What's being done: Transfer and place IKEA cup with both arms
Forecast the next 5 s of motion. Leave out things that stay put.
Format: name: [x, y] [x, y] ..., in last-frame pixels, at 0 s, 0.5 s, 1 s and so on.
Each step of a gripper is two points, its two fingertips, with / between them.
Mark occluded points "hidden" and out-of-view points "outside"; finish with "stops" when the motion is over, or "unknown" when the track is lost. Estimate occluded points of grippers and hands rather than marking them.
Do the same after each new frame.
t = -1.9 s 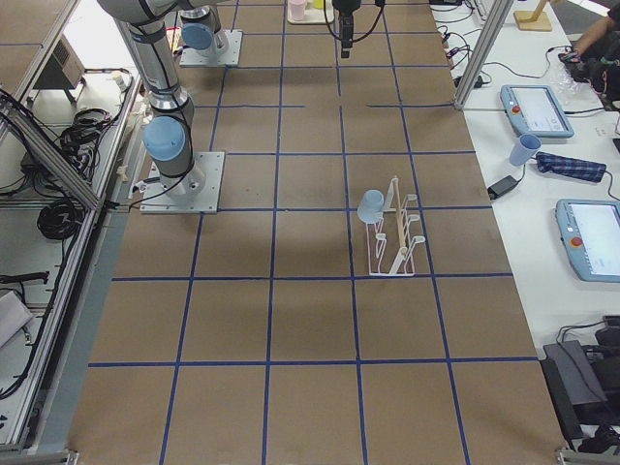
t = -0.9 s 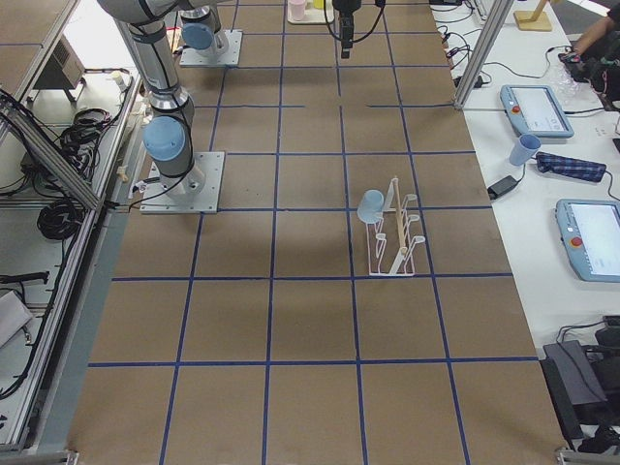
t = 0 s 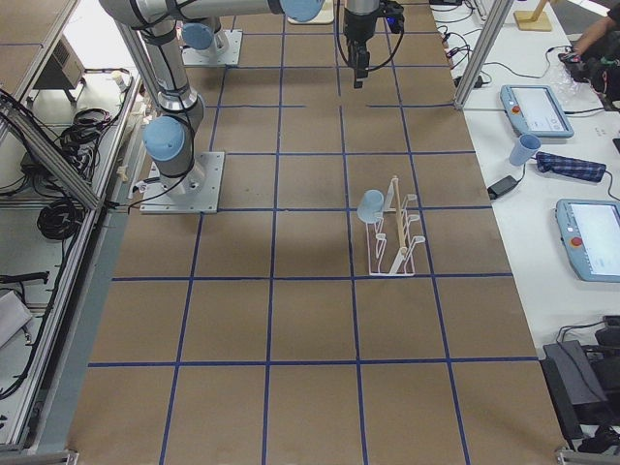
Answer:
light blue cup: [371, 206] [371, 206] [371, 206] [371, 206] [371, 206] [371, 206] [371, 206] [371, 205] [369, 200] [355, 177] [341, 155]
robot's right gripper: [352, 68]/[358, 88] [356, 103]/[363, 127] [364, 139]/[371, 166] [376, 163]/[382, 189] [376, 178]/[383, 203] [371, 186]/[378, 211] [370, 188]/[377, 211] [370, 193]/[376, 210] [371, 190]/[377, 208] [369, 173]/[374, 190] [348, 143]/[353, 160]

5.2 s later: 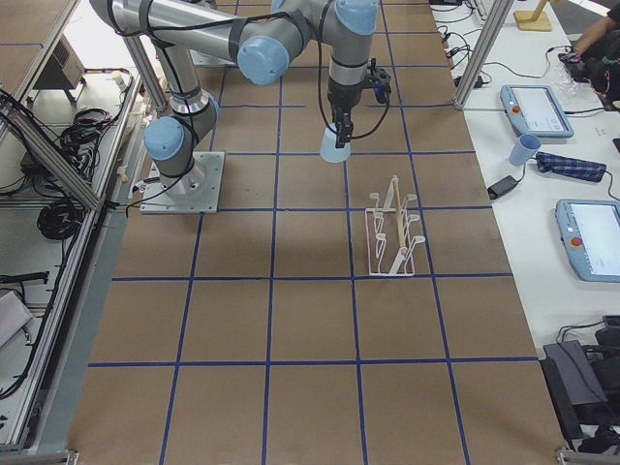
light blue cup: [335, 145] [324, 116] hidden hidden hidden hidden hidden hidden hidden hidden hidden
robot's left gripper: outside outside outside outside outside [335, 6]/outside [329, 10]/outside [326, 9]/outside [323, 6]/outside [324, 2]/outside outside
robot's right gripper: [336, 129]/[340, 147] [325, 103]/[327, 123] [323, 65]/[322, 88] [328, 25]/[322, 49] outside/[325, 21] outside/[324, 5] outside/[320, 0] stops

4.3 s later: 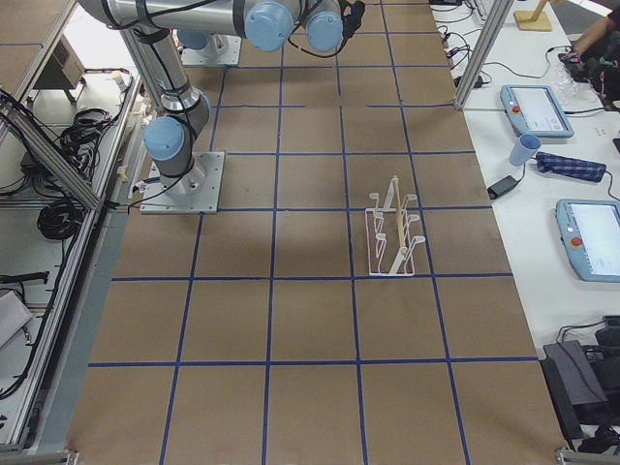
robot's left gripper: [324, 4]/outside outside outside outside outside [320, 10]/[320, 9] [322, 8]/[322, 8] outside outside outside outside
robot's right gripper: outside outside outside/[318, 4] outside/[319, 4] outside/[329, 17] [336, 25]/[326, 58] [334, 56]/[325, 83] [335, 61]/[331, 81] [339, 58]/[337, 78] [346, 55]/[345, 75] [344, 53]/[344, 73]

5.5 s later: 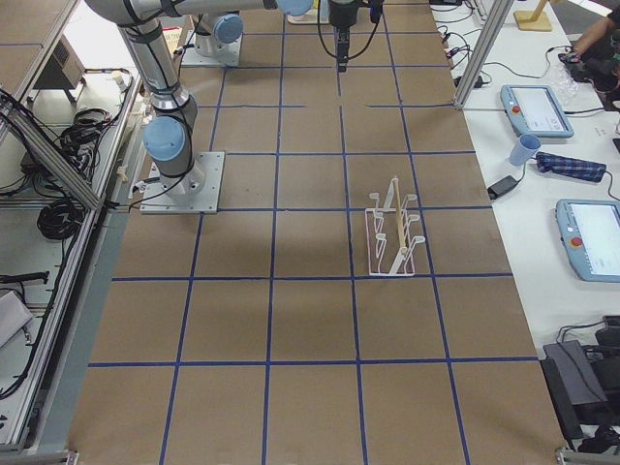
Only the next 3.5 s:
robot's left gripper: [331, 3]/[330, 4] [330, 5]/[329, 7] [331, 4]/[328, 7] outside outside outside outside outside

